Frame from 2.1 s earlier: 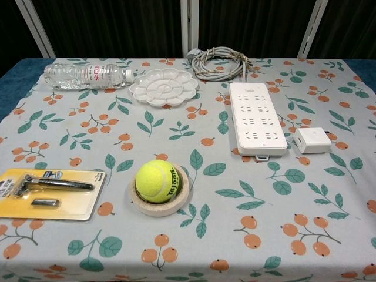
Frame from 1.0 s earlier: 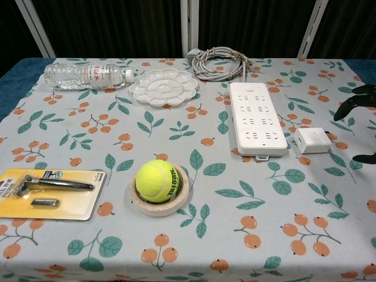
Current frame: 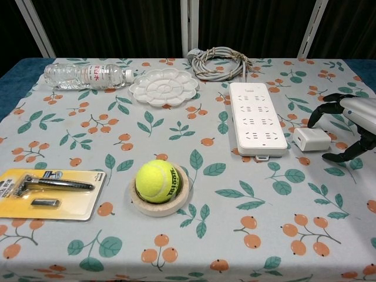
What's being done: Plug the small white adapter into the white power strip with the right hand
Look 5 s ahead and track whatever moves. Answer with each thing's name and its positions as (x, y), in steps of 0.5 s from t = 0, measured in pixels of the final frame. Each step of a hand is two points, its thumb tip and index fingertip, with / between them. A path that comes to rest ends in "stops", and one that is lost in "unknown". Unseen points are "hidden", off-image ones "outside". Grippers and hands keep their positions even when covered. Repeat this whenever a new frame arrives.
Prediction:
small white adapter: (312, 139) (316, 131) (335, 132) (337, 131) (335, 130) (332, 126) (322, 118) (307, 117) (302, 123) (311, 127) (311, 125)
right robot hand: (324, 156)/(310, 126) (323, 138)/(311, 124) (341, 141)/(325, 124) (340, 139)/(317, 118) (338, 137)/(319, 122) (334, 132)/(320, 120) (323, 124)/(313, 112) (309, 116)/(304, 104) (306, 123)/(301, 111) (320, 129)/(314, 115) (327, 127)/(310, 110)

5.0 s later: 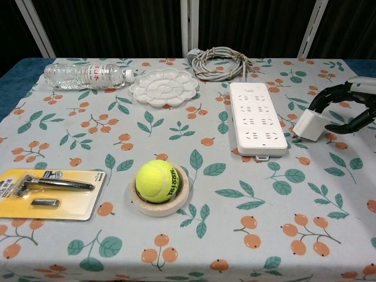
small white adapter: (311, 125) (313, 127) (314, 127) (314, 123) (320, 86) (291, 81) (273, 91) (271, 94) (270, 95) (269, 97) (269, 99)
right robot hand: (327, 127)/(310, 110) (325, 131)/(308, 112) (321, 133)/(306, 116) (318, 126)/(308, 112) (323, 90)/(311, 75) (295, 84)/(282, 69) (276, 93)/(264, 79) (272, 96)/(261, 81) (272, 96)/(261, 82) (270, 99)/(259, 85) (270, 102)/(259, 88)

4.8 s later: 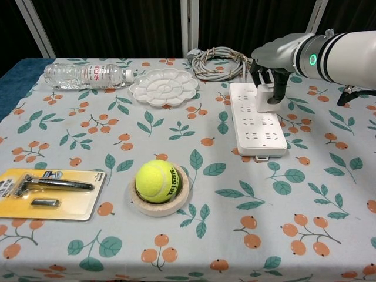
right robot hand: (270, 101)/(258, 87) (271, 104)/(260, 90) (274, 107)/(259, 92) (284, 101)/(259, 77) (294, 82)/(274, 65) (285, 45)/(283, 44) (270, 31)/(279, 41) (254, 43)/(264, 56) (245, 51)/(254, 63) (237, 53)/(247, 65) (231, 54)/(241, 67)

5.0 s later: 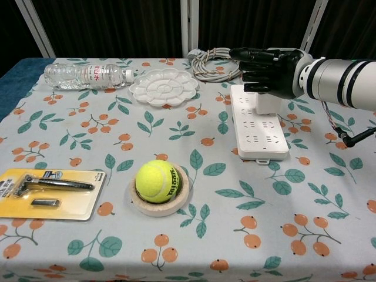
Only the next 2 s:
right robot hand: (231, 53)/(241, 66) (233, 57)/(243, 70) (236, 57)/(245, 70) (250, 36)/(260, 51) (308, 45)/(303, 52)

